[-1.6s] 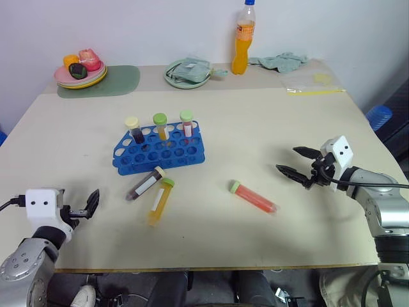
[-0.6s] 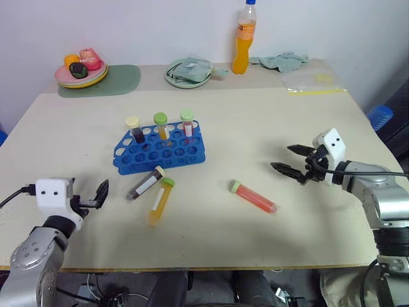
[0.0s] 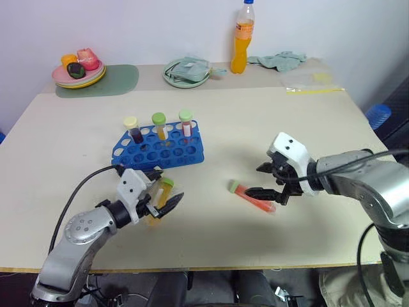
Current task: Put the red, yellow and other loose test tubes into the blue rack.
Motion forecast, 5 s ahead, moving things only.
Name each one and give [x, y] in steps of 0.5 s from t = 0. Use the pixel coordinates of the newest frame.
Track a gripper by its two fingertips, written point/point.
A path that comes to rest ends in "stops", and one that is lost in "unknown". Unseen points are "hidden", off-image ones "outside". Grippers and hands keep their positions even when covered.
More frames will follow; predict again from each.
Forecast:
red test tube with pale green cap: [254, 198] [252, 198] [251, 198] [250, 198] [248, 197] [232, 174] [191, 127] [173, 131] [174, 133] [176, 132] [178, 138]
yellow test tube with green cap: [160, 202] [159, 202] [158, 202] [158, 202] [157, 202] [154, 203] stops
left gripper: [163, 171]/[184, 193] [172, 182]/[190, 207] [181, 192]/[196, 222] [188, 199]/[201, 231] [194, 200]/[205, 232] [180, 191]/[195, 218] [134, 164]/[159, 178] [120, 161]/[148, 172] [124, 160]/[152, 170] [128, 160]/[156, 171] [128, 162]/[156, 173]
right gripper: [256, 169]/[244, 192] [250, 175]/[240, 192] [244, 180]/[237, 192] [243, 181]/[233, 198] [248, 183]/[237, 197] [235, 168]/[225, 178] [197, 122]/[185, 130] [178, 125]/[167, 131] [179, 127]/[168, 133] [181, 127]/[170, 132] [183, 134]/[173, 139]

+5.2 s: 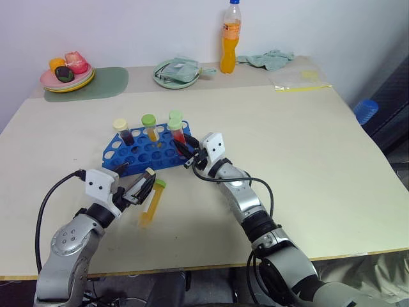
red test tube with pale green cap: [179, 138] [181, 143] [181, 143] [181, 143] [181, 143] [184, 142] [186, 142] [187, 142] [184, 142] stops
yellow test tube with green cap: [152, 203] [152, 203] [153, 200] [153, 198] [150, 181] [153, 161] [157, 142] [161, 141] [158, 146] stops
left gripper: [128, 162]/[156, 173] [132, 151]/[158, 166] [139, 163]/[161, 175] [147, 175]/[163, 184] [147, 171]/[160, 177] [148, 153]/[162, 156] [150, 135]/[164, 135] [151, 131]/[170, 130] [135, 120]/[165, 126] [124, 146]/[150, 160] [133, 177]/[151, 190]
right gripper: [183, 133]/[173, 138] [186, 112]/[166, 132] [193, 132]/[179, 156] [200, 153]/[192, 180] [206, 169]/[203, 200] [205, 165]/[200, 194] [203, 161]/[196, 188] [203, 159]/[194, 185] stops

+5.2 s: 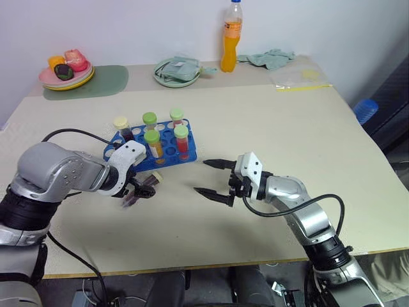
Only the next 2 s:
dark test tube with cream cap: [142, 189] [121, 165] [95, 133] [112, 134] [126, 138]
left gripper: [139, 182]/[155, 193] [116, 160]/[132, 163] [86, 128]/[103, 126] [104, 129]/[120, 127] [118, 133]/[133, 131]

